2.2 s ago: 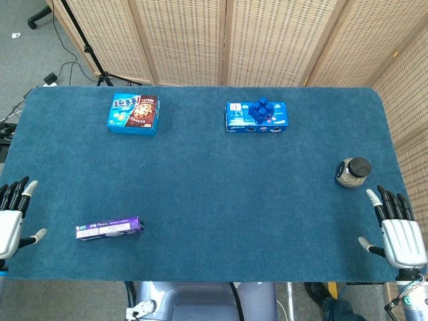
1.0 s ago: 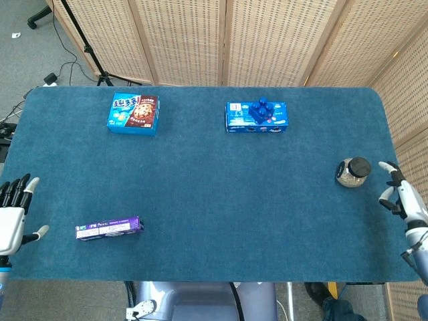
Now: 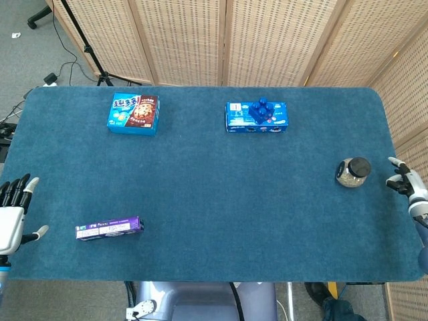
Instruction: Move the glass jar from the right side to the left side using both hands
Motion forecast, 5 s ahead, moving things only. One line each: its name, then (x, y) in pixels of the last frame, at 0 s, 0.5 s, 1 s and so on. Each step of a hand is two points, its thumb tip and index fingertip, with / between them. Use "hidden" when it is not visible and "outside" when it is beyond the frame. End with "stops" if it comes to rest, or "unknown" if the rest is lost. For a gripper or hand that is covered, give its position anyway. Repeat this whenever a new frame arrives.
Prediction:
glass jar with black lid: (353, 172) (347, 172) (329, 173) (302, 178) (272, 184) (245, 193) (223, 202) (210, 209) stops
left hand: (47, 227)/(38, 178) (47, 227)/(37, 178) (46, 227)/(36, 178) (46, 226)/(35, 178) (45, 226)/(34, 178) (45, 226)/(33, 177) (44, 226)/(33, 177) (44, 226)/(33, 177) (45, 226)/(33, 176) (62, 223)/(56, 175) (113, 219)/(124, 183)
right hand: (399, 177)/(389, 158) (374, 177)/(362, 158) (352, 178)/(338, 159) (325, 180)/(309, 163) (296, 185)/(278, 169) (267, 193)/(249, 176) (245, 201)/(227, 185) (231, 206)/(213, 190) (250, 193)/(232, 173) (306, 188)/(290, 159) (366, 203)/(355, 169)

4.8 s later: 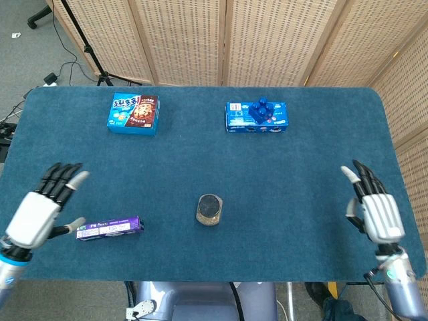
glass jar with black lid: (209, 209) (209, 209) (209, 209) (209, 209) (209, 208) (202, 201) (184, 186) (163, 174) (141, 168) (118, 165) (108, 164)
left hand: (84, 219)/(88, 173) (155, 219)/(179, 199) (204, 196)/(232, 223) (209, 207)/(243, 229) (201, 200)/(232, 221) (192, 195)/(219, 212) (173, 182)/(199, 195) (151, 172)/(179, 181) (131, 168)/(159, 171) (117, 171)/(140, 162) (103, 174)/(117, 138)
right hand: (353, 200)/(342, 167) (385, 207)/(374, 173) (362, 217)/(379, 171) (364, 216)/(384, 170) (365, 216)/(386, 169) (364, 215)/(387, 169) (364, 216)/(386, 169) (363, 216)/(385, 169) (362, 216)/(383, 169) (359, 218)/(380, 170) (356, 220)/(375, 173)

